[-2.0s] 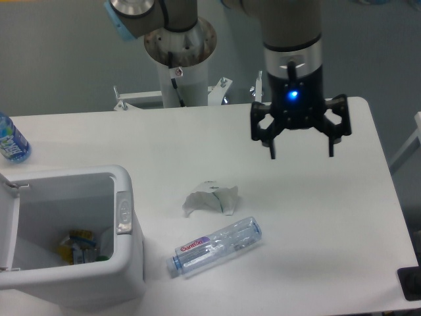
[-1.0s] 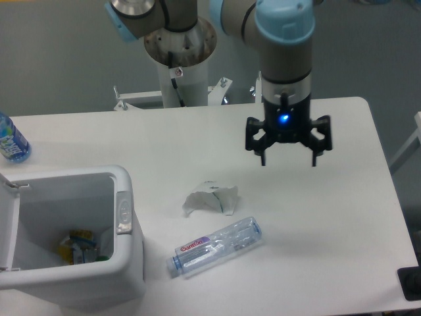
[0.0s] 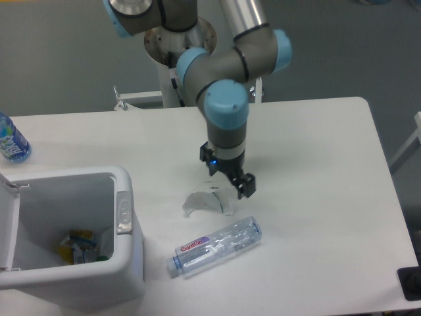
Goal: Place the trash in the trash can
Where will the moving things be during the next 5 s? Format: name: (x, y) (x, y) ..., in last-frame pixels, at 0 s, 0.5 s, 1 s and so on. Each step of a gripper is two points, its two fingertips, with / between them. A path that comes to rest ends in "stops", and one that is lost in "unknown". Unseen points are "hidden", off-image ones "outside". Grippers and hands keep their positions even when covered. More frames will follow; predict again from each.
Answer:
crumpled white wrapper: (211, 199) (217, 191) (223, 182) (224, 174) (205, 170) (167, 182) (119, 220) (101, 240) stops
gripper: (241, 196)/(215, 174) (224, 205)/(201, 184) (212, 189)/(212, 189) (216, 168)/(216, 168) (206, 158)/(206, 158) (152, 163)/(152, 163) (81, 213)/(77, 212) (105, 210)/(46, 190) (179, 209)/(123, 202) (245, 216)/(198, 207) (243, 245)/(211, 222)

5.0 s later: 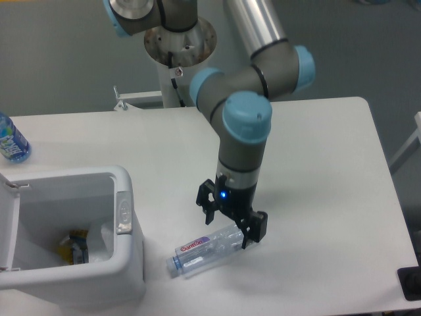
clear plastic bottle with red label: (215, 248) (215, 248) (215, 248) (215, 248) (214, 246) (214, 244) (224, 246) (240, 267) (193, 242) (123, 235) (47, 239)
gripper: (243, 245)/(211, 222) (238, 257)/(209, 233) (222, 260)/(197, 235) (219, 261)/(193, 238) (215, 259)/(196, 243) (214, 259)/(198, 245) (223, 262)/(205, 248) (258, 280)/(229, 272) (219, 252)/(181, 247) (118, 235)/(79, 226) (32, 250)/outside

